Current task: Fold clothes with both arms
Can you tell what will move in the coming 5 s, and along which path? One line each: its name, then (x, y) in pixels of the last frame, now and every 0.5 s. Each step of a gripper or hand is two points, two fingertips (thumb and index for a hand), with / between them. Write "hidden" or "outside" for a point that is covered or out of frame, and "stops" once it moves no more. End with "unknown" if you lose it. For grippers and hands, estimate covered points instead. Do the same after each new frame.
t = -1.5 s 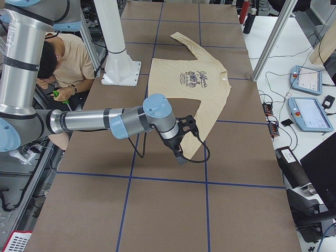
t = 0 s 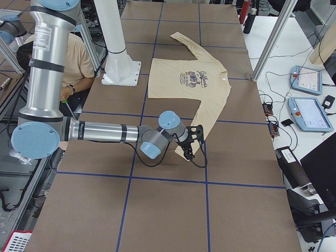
pale yellow long-sleeve shirt: (194, 84) (194, 84) (194, 84) (194, 84) (194, 84) (194, 84) (194, 83) (194, 82) (193, 80) (192, 78) (191, 76)
hand on the right: (59, 92)/(58, 98) outside outside outside outside outside outside outside outside outside (52, 74)/(47, 77)
robot's right gripper: (192, 143)/(193, 157) (195, 146)/(195, 156) (190, 150)/(190, 159) (188, 153)/(188, 161) (187, 156)/(188, 163) (189, 157)/(189, 158) (193, 143)/(193, 144) (207, 102)/(207, 102) (214, 68)/(214, 68) (216, 52)/(216, 52) (210, 46)/(210, 46)

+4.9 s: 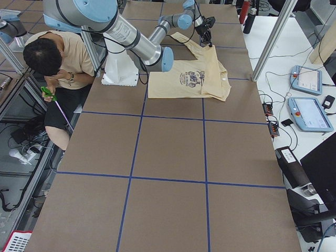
hand on the right: (52, 74)/(47, 77) (52, 74)/(47, 78) (51, 75)/(46, 78) (50, 75)/(45, 78) (47, 75)/(41, 77) (45, 75)/(38, 76) outside outside outside outside outside
robot's left gripper: outside outside outside (200, 5)/(195, 10) (193, 19)/(188, 23) (186, 29)/(182, 34) (179, 33)/(175, 37) (175, 34)/(172, 38) (174, 35)/(171, 38) (173, 36)/(172, 37) (173, 35)/(173, 35)
robot's right gripper: (211, 47)/(211, 47) (210, 39)/(208, 42) (214, 34)/(210, 41) (217, 48)/(215, 56) (210, 76)/(211, 86) (200, 105)/(203, 118) (196, 111)/(199, 126) stops

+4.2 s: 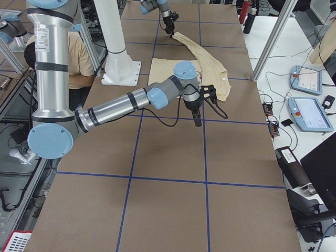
robot's left gripper: (174, 35)/(171, 38) (173, 37)/(173, 37) (173, 34)/(173, 34) (185, 30)/(185, 30) (204, 30)/(204, 30) (213, 39)/(213, 39) (213, 58)/(213, 58) (210, 73)/(210, 74) (209, 74)/(209, 80) (204, 69)/(201, 76) (192, 51)/(187, 57)
robot's right gripper: (196, 111)/(199, 125) (197, 111)/(200, 125) (197, 110)/(200, 125) (197, 110)/(200, 124) (197, 110)/(200, 124) (197, 110)/(200, 124) (197, 110)/(200, 124) (197, 109)/(200, 124) (197, 109)/(200, 123) (198, 103)/(200, 117) (190, 90)/(190, 103)

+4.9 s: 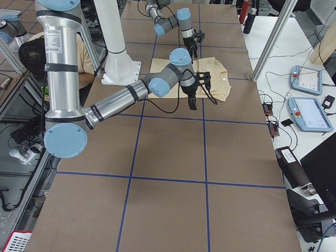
hand on the right: outside (51, 74)/(46, 77) (51, 74)/(46, 77) (51, 74)/(46, 78) (51, 74)/(46, 78) (51, 74)/(46, 78) (51, 75)/(47, 78) (51, 76)/(49, 81) (51, 77)/(51, 84) (51, 76)/(51, 82) (52, 73)/(49, 77)
robot's left gripper: (194, 54)/(189, 60) (183, 40)/(179, 45) (168, 47)/(166, 52) (159, 55)/(158, 59) (157, 57)/(156, 60) (155, 58)/(154, 60) stops
robot's right gripper: (192, 92)/(192, 106) (177, 83)/(175, 95) (165, 83)/(162, 94) (161, 83)/(158, 93) (161, 83)/(158, 93) (161, 82)/(158, 93) (161, 82)/(158, 93) (161, 83)/(158, 93) (160, 83)/(157, 93) (157, 85)/(154, 95) (154, 89)/(152, 97)

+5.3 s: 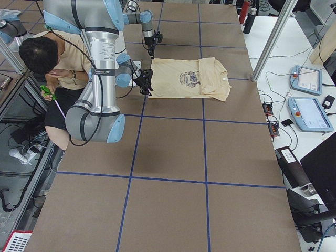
pale yellow long-sleeve shirt: (190, 79) (190, 79) (190, 79) (190, 79) (190, 79) (190, 78) (187, 77) (179, 73) (177, 72) (178, 74) (181, 74)
robot's left gripper: (153, 60)/(153, 60) (153, 60)/(153, 60) (153, 60)/(153, 60) (153, 59)/(153, 59) (153, 58)/(153, 58) (153, 58)/(153, 58) (153, 57)/(153, 57) (144, 40)/(144, 40) (140, 33)/(140, 33) (158, 42)/(158, 42) (176, 37)/(176, 37)
robot's right gripper: (153, 91)/(151, 96) (152, 94)/(151, 98) (152, 95)/(151, 99) (151, 95)/(150, 99) (151, 95)/(150, 99) (151, 96)/(150, 97) (151, 90)/(151, 90) (143, 74)/(143, 74) (138, 68)/(138, 68) (161, 73)/(161, 73) (178, 69)/(178, 69)

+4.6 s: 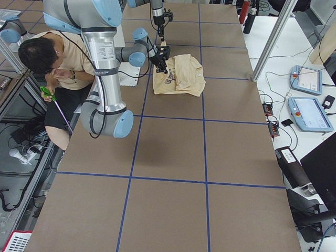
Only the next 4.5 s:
pale yellow long-sleeve shirt: (178, 75) (182, 74) (183, 75) stops
hand on the right: (56, 70)/(52, 75) (56, 73)/(52, 77) (56, 78)/(53, 82) (56, 82)/(54, 86) (57, 88)/(56, 91) (64, 98)/(64, 102) (64, 101)/(64, 105) (64, 101)/(64, 105) (63, 101)/(63, 106) (66, 103)/(65, 108)
robot's left gripper: (164, 41)/(164, 41) (180, 38)/(180, 38) (193, 46)/(193, 46) (199, 55)/(199, 55) (201, 51)/(200, 53) (191, 43)/(188, 49) (177, 52)/(175, 56) (172, 56)/(170, 60) (171, 58)/(169, 61) (169, 60)/(169, 60)
robot's right gripper: (167, 73)/(167, 73) (181, 69)/(181, 69) (197, 77)/(197, 77) (203, 86)/(203, 86) (206, 84)/(205, 86) (204, 79)/(203, 89) stops

